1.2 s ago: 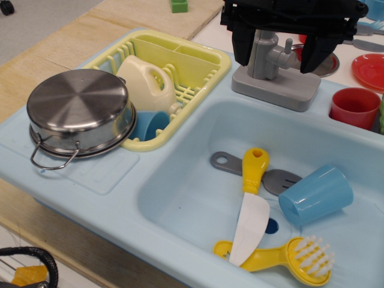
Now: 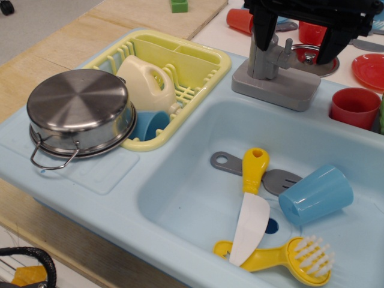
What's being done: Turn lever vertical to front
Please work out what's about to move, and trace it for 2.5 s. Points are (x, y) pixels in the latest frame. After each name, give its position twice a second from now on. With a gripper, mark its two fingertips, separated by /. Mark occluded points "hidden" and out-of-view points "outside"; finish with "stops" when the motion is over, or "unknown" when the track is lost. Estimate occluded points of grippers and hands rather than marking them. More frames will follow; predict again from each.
black robot gripper: (263, 50)/(321, 64) (275, 50)/(325, 62) (279, 52)/(307, 58) (276, 60)/(290, 63) (269, 71)/(282, 74) (264, 80)/(277, 83)

